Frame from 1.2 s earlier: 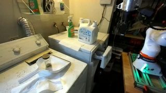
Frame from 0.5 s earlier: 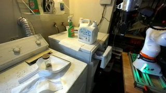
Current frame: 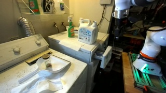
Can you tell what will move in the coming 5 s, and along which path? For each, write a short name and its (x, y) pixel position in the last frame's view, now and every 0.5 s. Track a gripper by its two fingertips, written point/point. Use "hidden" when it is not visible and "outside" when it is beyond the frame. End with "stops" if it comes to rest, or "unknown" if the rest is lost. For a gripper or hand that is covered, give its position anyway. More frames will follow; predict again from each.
white detergent drawer: (103, 56) (103, 56) (102, 56) (101, 55) (96, 54) (94, 53) stops
gripper: (121, 36)/(117, 40) (121, 44)/(120, 46) (117, 50)/(117, 50) (109, 50)/(109, 50) (102, 49)/(102, 49) (100, 49)/(100, 49) (100, 49)/(99, 49) (106, 50)/(106, 51) (116, 45)/(115, 47) (121, 29)/(119, 33) (122, 24)/(121, 27)

